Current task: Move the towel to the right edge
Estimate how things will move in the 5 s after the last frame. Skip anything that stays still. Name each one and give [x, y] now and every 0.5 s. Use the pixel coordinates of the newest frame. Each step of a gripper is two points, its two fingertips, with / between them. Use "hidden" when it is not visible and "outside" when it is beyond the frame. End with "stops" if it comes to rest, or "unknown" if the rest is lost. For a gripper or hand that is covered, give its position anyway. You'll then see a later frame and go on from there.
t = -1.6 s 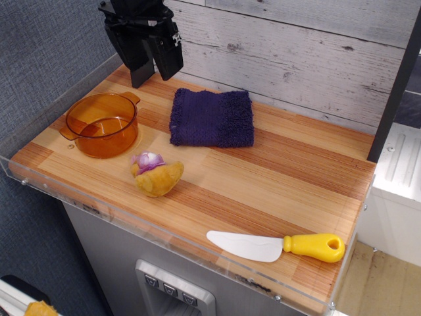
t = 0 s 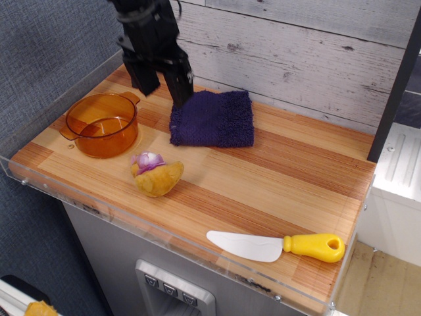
dark purple towel: [212, 118] [214, 119] [218, 122] [229, 127] [247, 130] [281, 143] [319, 159] [319, 160] [320, 164] stops
black robot gripper: [151, 92]/[184, 105] [165, 103]/[195, 115] [178, 111]/[207, 124] [192, 115]/[219, 129] [211, 117]/[236, 133] [244, 126]/[269, 144] [282, 138]/[307, 159] [283, 137]/[309, 158] [289, 132]/[315, 155] [290, 114]/[318, 138] [287, 87]/[318, 113]

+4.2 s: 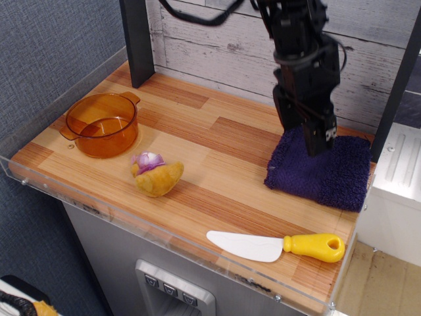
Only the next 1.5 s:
black robot gripper: [291, 130]/[318, 153] [289, 103]/[318, 128] [280, 85]/[312, 111] [266, 82]/[299, 105]

